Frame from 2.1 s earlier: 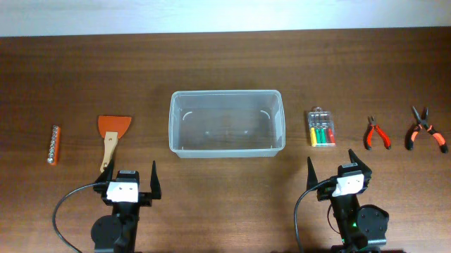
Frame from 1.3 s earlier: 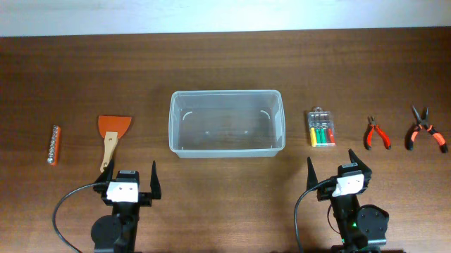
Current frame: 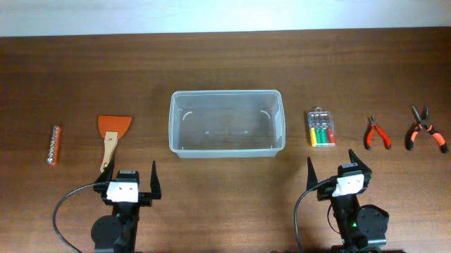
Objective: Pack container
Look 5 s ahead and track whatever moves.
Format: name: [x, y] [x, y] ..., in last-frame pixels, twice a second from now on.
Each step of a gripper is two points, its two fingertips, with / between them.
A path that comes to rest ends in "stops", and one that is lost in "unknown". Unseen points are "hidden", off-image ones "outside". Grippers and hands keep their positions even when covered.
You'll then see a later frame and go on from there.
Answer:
robot's right gripper: [310, 158]/[348, 151] [310, 158]/[348, 151] [310, 158]/[348, 151] [311, 157]/[348, 152] [351, 145]/[393, 150] [376, 105]/[418, 110] [429, 113]/outside [442, 103]/outside [413, 114]/outside [408, 114]/[443, 126] [401, 120]/[432, 134]

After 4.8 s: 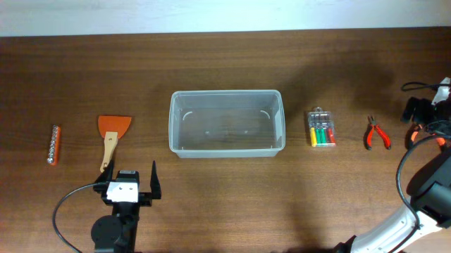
robot's right gripper: [402, 119]/[435, 132] [409, 113]/[440, 129] [402, 117]/[431, 134] [398, 120]/[426, 137] [400, 117]/[427, 135] [400, 120]/[428, 137] [402, 124]/[431, 140] [401, 126]/[431, 142] [397, 130]/[428, 143] [395, 128]/[425, 142] [393, 126]/[423, 140]

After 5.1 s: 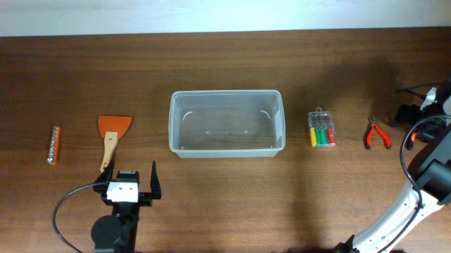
orange and black long-nose pliers: [425, 131] [425, 131] [425, 131] [425, 131] [425, 131] [428, 126] [424, 106] [403, 75] [357, 57] [270, 71] [248, 106]
robot's right gripper: [394, 126]/[423, 140] [395, 127]/[424, 142] [399, 129]/[420, 140] [406, 130]/[416, 136] [409, 132]/[415, 135] [411, 132]/[414, 134] [424, 117]/[425, 118] [410, 76]/[410, 76] [345, 59]/[346, 59] [253, 85]/[253, 85] [248, 114]/[249, 113]

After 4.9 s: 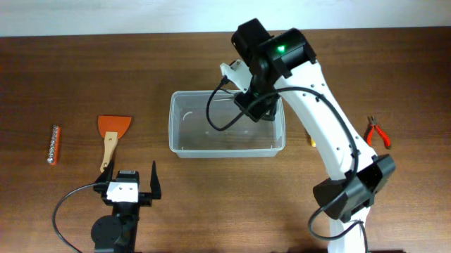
orange and black long-nose pliers: [249, 103] [243, 116] [238, 126] [235, 134] stops
robot's right gripper: [250, 112]/[251, 111] [237, 119]/[239, 117] [236, 133]/[237, 131] [234, 135]/[237, 132] [234, 139]/[241, 131] [263, 92]/[292, 71] [335, 108]/[377, 99] [360, 118]/[395, 125] [347, 124]/[378, 133] [350, 119]/[382, 129] [350, 124]/[382, 131]

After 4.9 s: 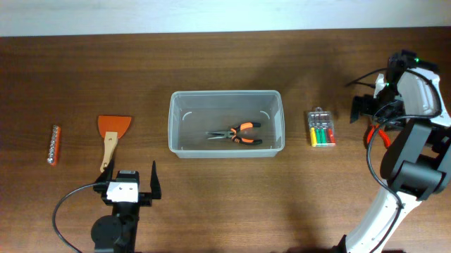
robot's right gripper: [351, 122]/[383, 130] [350, 124]/[381, 133] [347, 127]/[377, 136] [347, 125]/[376, 135] [347, 125]/[376, 135] [350, 126]/[373, 133] [352, 126]/[370, 133] [356, 128]/[367, 131] [358, 128]/[365, 131] [359, 129]/[363, 130] [361, 129]/[362, 130]

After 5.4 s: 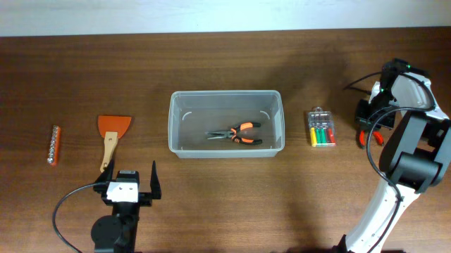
small red cutting pliers: [371, 132] [383, 112] [345, 82] [262, 93] [242, 104] [241, 119] [241, 129] [240, 135] stops
robot's right gripper: [361, 131]/[361, 131] [372, 109]/[373, 109] [329, 80]/[329, 80] [255, 96]/[255, 95] [234, 107]/[235, 107] [237, 124]/[237, 123] [238, 133]/[239, 131] [243, 130]/[247, 126] [256, 105]/[280, 84] [314, 82]/[351, 72] [305, 109]/[338, 103]

